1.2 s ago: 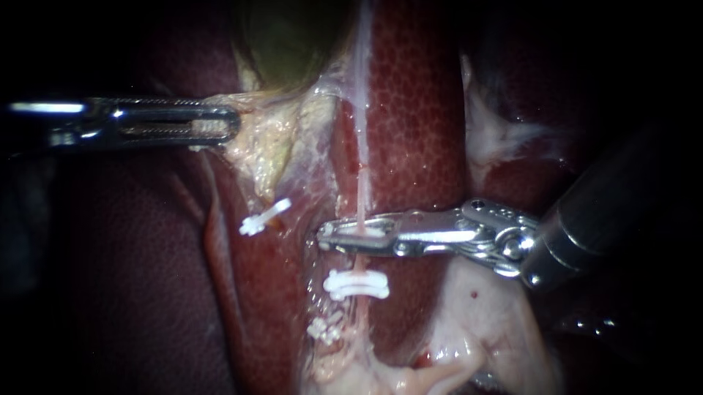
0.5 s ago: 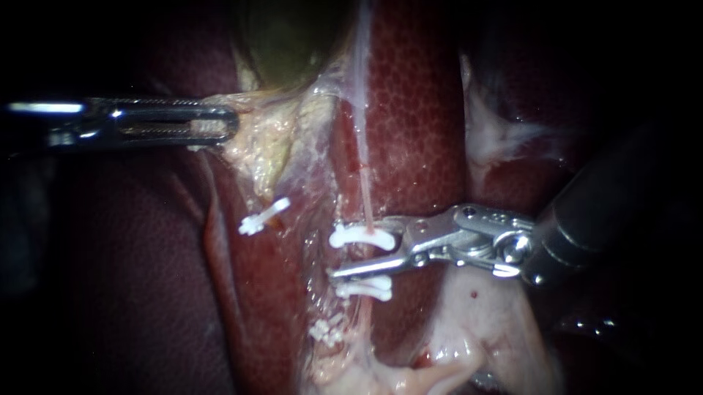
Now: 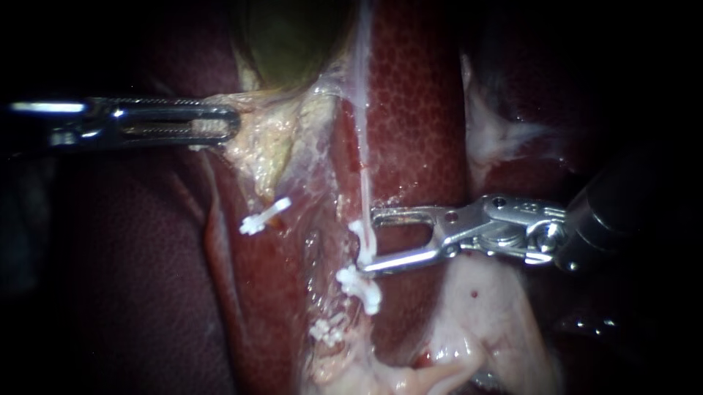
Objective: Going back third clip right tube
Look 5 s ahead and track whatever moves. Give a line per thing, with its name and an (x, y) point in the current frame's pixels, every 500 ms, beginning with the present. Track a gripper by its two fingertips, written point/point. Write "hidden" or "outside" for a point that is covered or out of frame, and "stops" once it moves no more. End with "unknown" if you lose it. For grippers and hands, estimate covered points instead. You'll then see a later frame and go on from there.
white surgical clip: (362, 240) (360, 251) (370, 229) (366, 227) (351, 238) (345, 242) (355, 234) (353, 238) stops
white surgical clip: (265, 216) (265, 216) (265, 216) (265, 216) (265, 216) (265, 216) (265, 216) (265, 216) (276, 218) (294, 222) (313, 225)
left gripper: (239, 116)/(236, 132) (239, 116)/(236, 132) (239, 116)/(236, 132) (240, 116)/(236, 132) (240, 116)/(237, 132) (241, 116)/(237, 132) (241, 116)/(237, 132) (241, 116)/(237, 132) (252, 122)/(248, 138) (272, 131)/(267, 149) (291, 140)/(286, 159)
right gripper: (364, 216)/(360, 269) (334, 241)/(335, 297) (355, 212)/(357, 268) (349, 213)/(350, 270) (324, 234)/(323, 293) (321, 239)/(318, 297) (350, 219)/(346, 271) (391, 208)/(393, 267) (411, 201)/(416, 263) (416, 195)/(422, 259) (422, 189)/(428, 255)

